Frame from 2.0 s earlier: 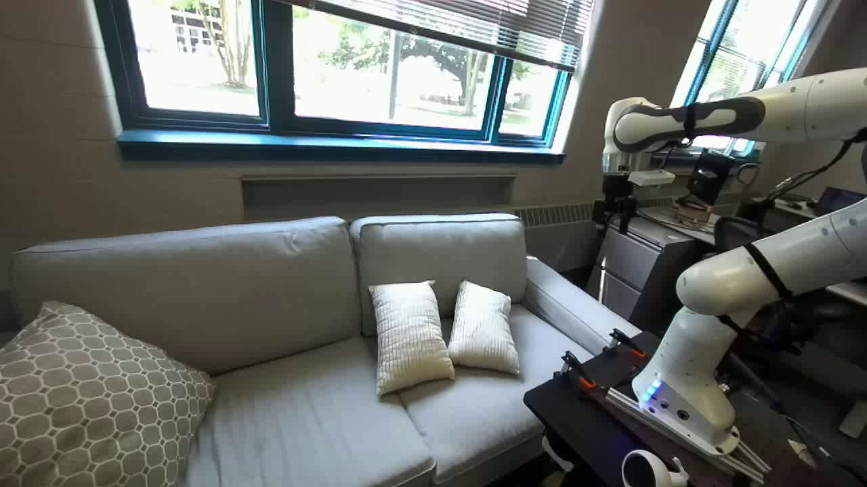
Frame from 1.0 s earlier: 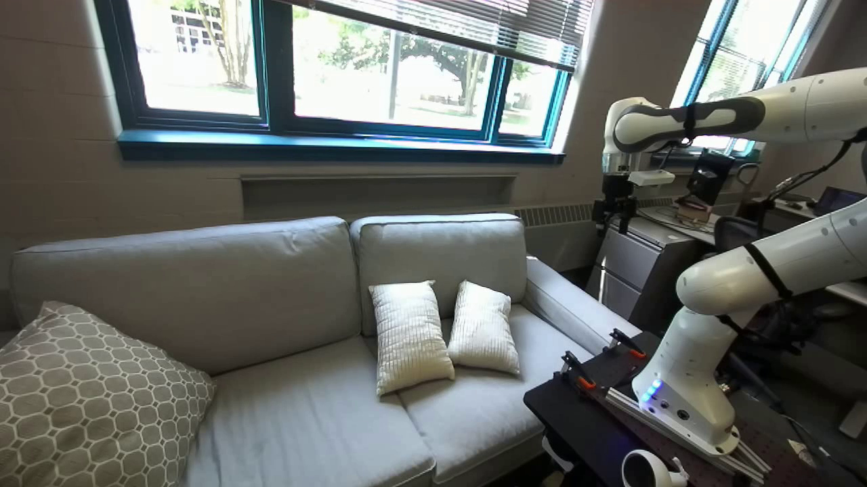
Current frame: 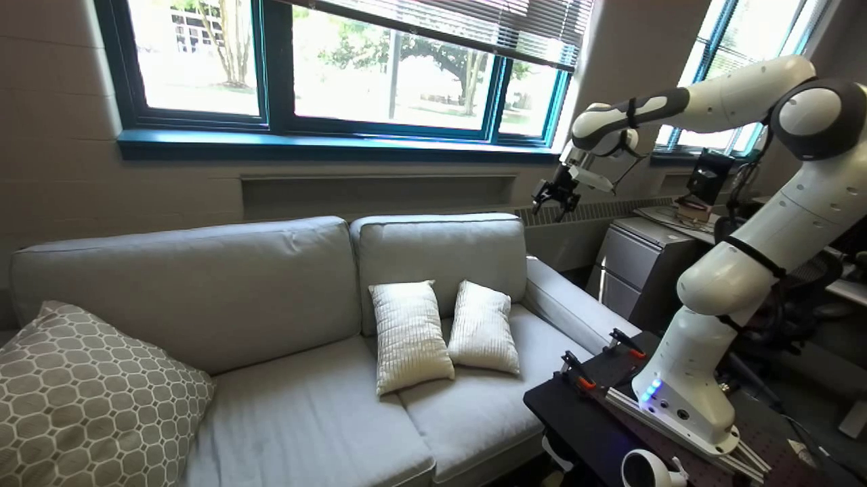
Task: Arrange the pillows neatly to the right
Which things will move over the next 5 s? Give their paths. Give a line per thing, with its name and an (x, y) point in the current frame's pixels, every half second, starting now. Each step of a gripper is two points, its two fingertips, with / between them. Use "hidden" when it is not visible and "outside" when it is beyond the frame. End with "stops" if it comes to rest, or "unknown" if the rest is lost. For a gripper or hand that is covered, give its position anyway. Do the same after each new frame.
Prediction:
gripper: (557, 221)/(536, 214) (516, 217)/(496, 207) (513, 218)/(493, 208) (515, 234)/(495, 224) (507, 254)/(487, 243) (498, 262)/(478, 252) (497, 262)/(478, 252) (492, 282)/(473, 274) (492, 304)/(472, 298) (495, 317)/(475, 312) (490, 319)/(479, 317)

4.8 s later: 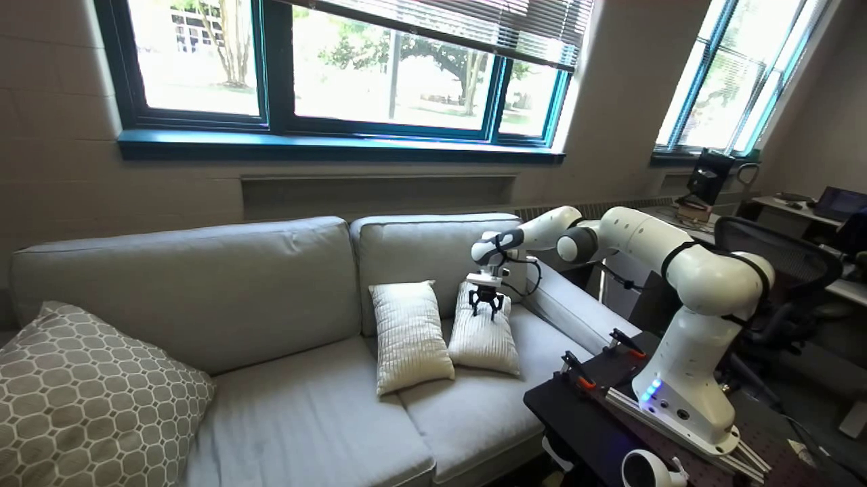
gripper: (493, 319)/(477, 315) (486, 318)/(481, 318) (481, 313)/(480, 313) (471, 290)/(460, 288) (471, 289)/(457, 286) (469, 287)/(449, 281) (474, 302)/(456, 296) (493, 312)/(476, 306) (493, 313)/(481, 309) (491, 309)/(489, 308) (485, 300)/(484, 299)

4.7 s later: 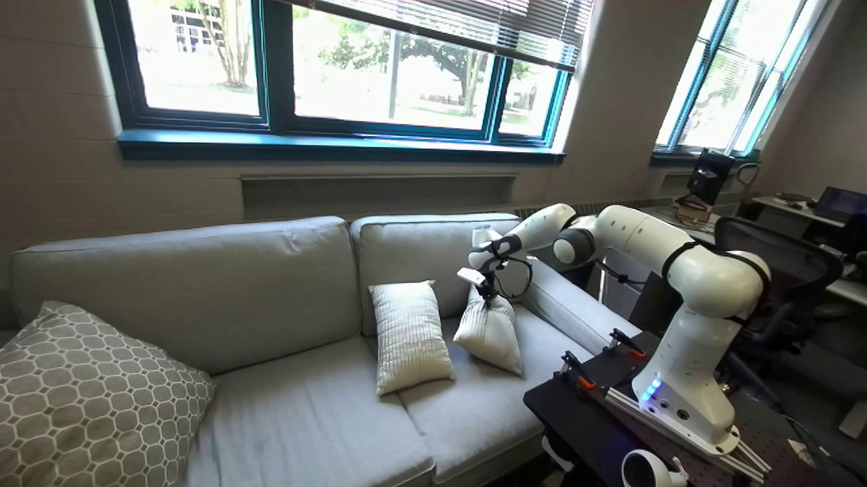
white ribbed pillow: (489, 325) (482, 321) (475, 318) (469, 313) (464, 307) (461, 309) (468, 319) (479, 330) (486, 331) (493, 327) (500, 321)
gripper: (489, 305)/(488, 305) (484, 298)/(483, 297) (480, 297)/(480, 296) (472, 286)/(472, 285) (470, 276)/(470, 274) (465, 269)/(466, 268) (470, 287)/(471, 286) (487, 315)/(488, 315) (501, 336)/(503, 337) (497, 312)/(499, 312) (511, 308)/(512, 308)

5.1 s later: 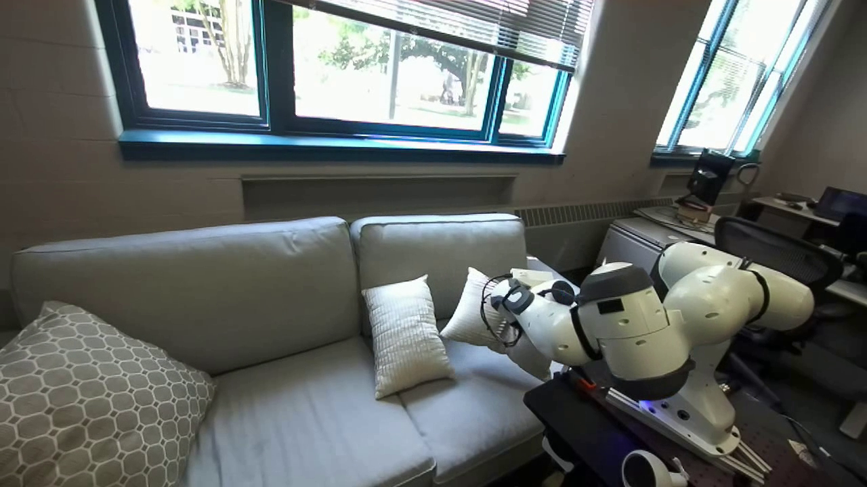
white ribbed pillow: (501, 321) (519, 309) (537, 297) (573, 278) (596, 253) (587, 249) (568, 247) (554, 254) (551, 279) (549, 299) (549, 301)
gripper: (513, 308)/(515, 308) (522, 300)/(524, 300) (549, 288)/(550, 288) (586, 265)/(587, 265) (616, 250)/(617, 249) (619, 243)/(619, 243) (596, 238)/(597, 238) (567, 247)/(568, 247) (561, 269)/(562, 269) (558, 291)/(559, 292) (558, 296)/(559, 296)

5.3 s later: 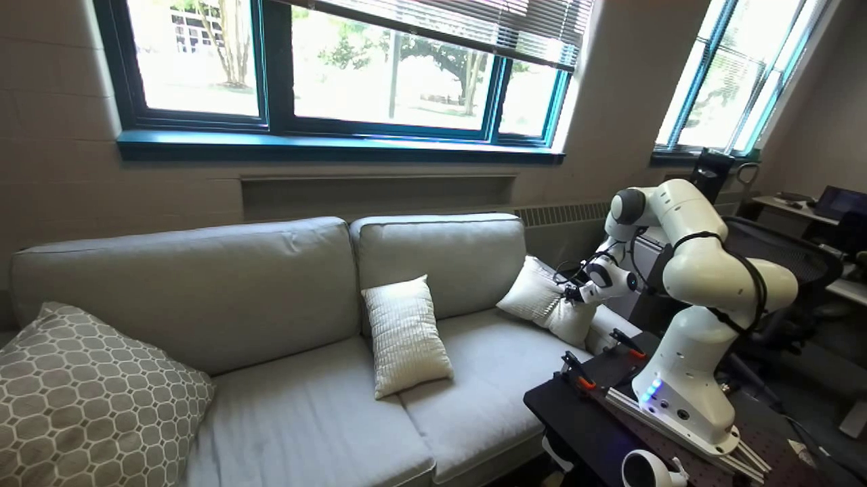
white ribbed pillow: (549, 302) (568, 294) (586, 306) (578, 297) (566, 297) (560, 301) (559, 308) stops
gripper: (562, 297)/(563, 297) (585, 288)/(586, 288) (593, 290)/(594, 290) (584, 276)/(585, 277) (574, 276)/(575, 276) (567, 287)/(569, 288) (566, 294)/(567, 294) (559, 294)/(562, 295) (558, 289)/(570, 293) (563, 274)/(580, 277) (562, 251)/(578, 250)

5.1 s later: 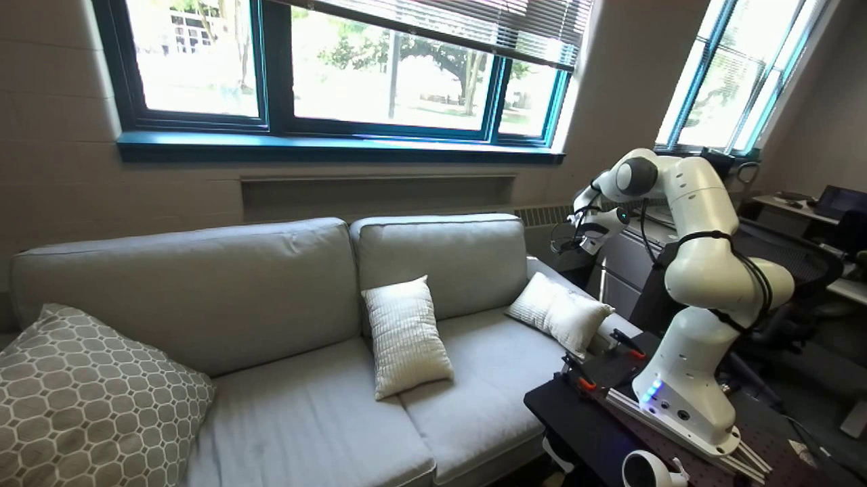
gripper: (562, 253)/(578, 252) (563, 256)/(580, 255) (566, 263)/(582, 261) (544, 256)/(559, 254) (506, 244)/(520, 241) (464, 224)/(478, 223) (449, 241)/(462, 241) (450, 244)/(462, 243) (443, 250)/(455, 251) (434, 261)/(446, 265) (433, 269)/(444, 279)

